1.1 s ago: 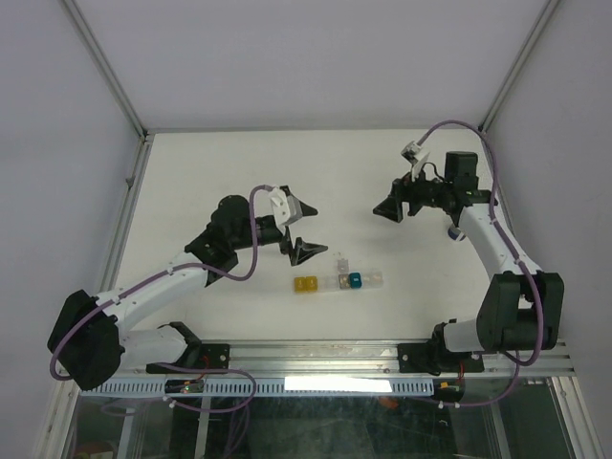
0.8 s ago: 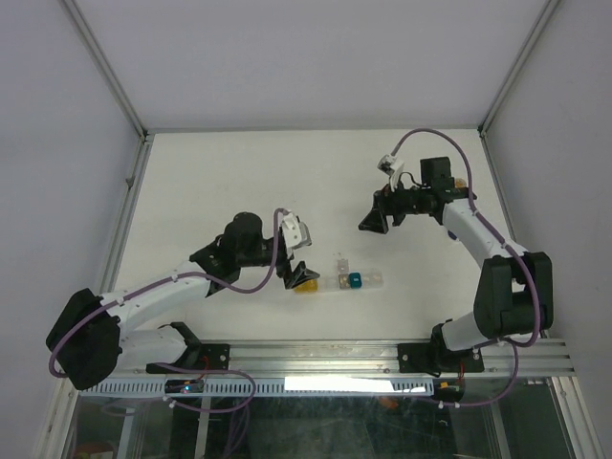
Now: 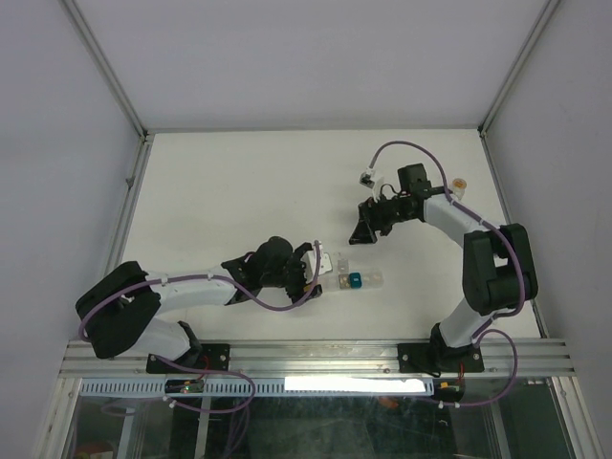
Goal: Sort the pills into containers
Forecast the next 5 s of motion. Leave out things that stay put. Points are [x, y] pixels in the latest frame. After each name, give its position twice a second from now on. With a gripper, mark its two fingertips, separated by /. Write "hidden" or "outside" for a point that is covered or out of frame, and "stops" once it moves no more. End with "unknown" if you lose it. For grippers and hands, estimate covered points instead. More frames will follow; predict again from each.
robot's right gripper: [350, 241]/[359, 231] [349, 241]/[358, 232] [350, 244]/[358, 237] [349, 248]/[352, 246] [346, 255]/[346, 254] [342, 263]/[342, 263] [348, 279]/[348, 279] [346, 277]/[346, 277] [354, 290]/[354, 290] [351, 275]/[352, 273] [354, 269]/[355, 266]

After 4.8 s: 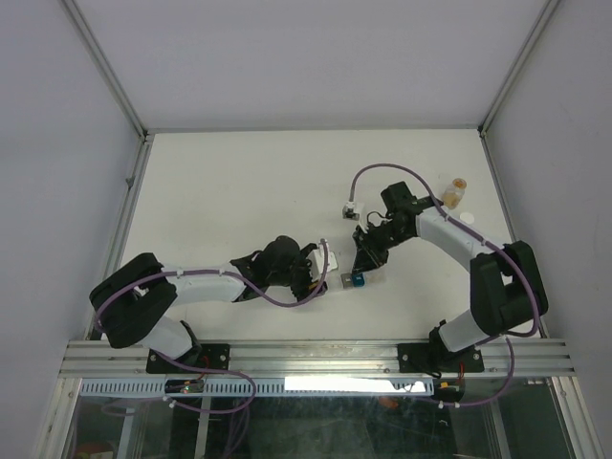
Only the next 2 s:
robot's left gripper: [318, 270]/[324, 293] [327, 253]/[337, 278] [304, 218]/[320, 242] [275, 150]/[299, 175] [260, 141]/[285, 169]
robot's right gripper: [353, 272]/[354, 270] [356, 264]/[357, 260] [368, 247]/[380, 220] [408, 153]/[447, 127] [423, 151]/[466, 130]

